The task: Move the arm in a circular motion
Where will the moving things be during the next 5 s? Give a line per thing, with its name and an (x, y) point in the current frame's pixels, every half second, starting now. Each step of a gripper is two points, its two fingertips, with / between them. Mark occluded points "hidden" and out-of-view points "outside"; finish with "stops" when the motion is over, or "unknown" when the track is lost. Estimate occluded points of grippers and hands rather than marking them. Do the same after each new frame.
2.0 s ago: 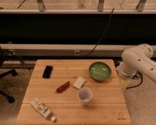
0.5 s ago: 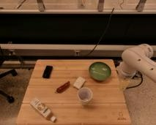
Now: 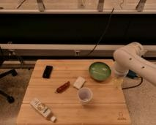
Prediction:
robot's right gripper: (114, 89)/(110, 72) (105, 84)/(101, 68) (101, 75)/(98, 60) (97, 71)/(92, 58) (88, 75)/(83, 61) (86, 78)/(81, 66) (89, 85)/(84, 70) (93, 83)/(89, 72) (95, 80)/(90, 66) (94, 78)/(88, 65) (92, 77)/(85, 64)

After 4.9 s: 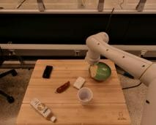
robot's right gripper: (92, 77)/(86, 64) (88, 78)/(81, 65) (87, 81)/(80, 67) (87, 85)/(80, 70) (92, 84)/(85, 70) (92, 81)/(85, 67) (90, 79)/(82, 65) (86, 76)/(79, 64) (79, 80)/(71, 67) (82, 80)/(76, 70) (82, 81)/(80, 77)

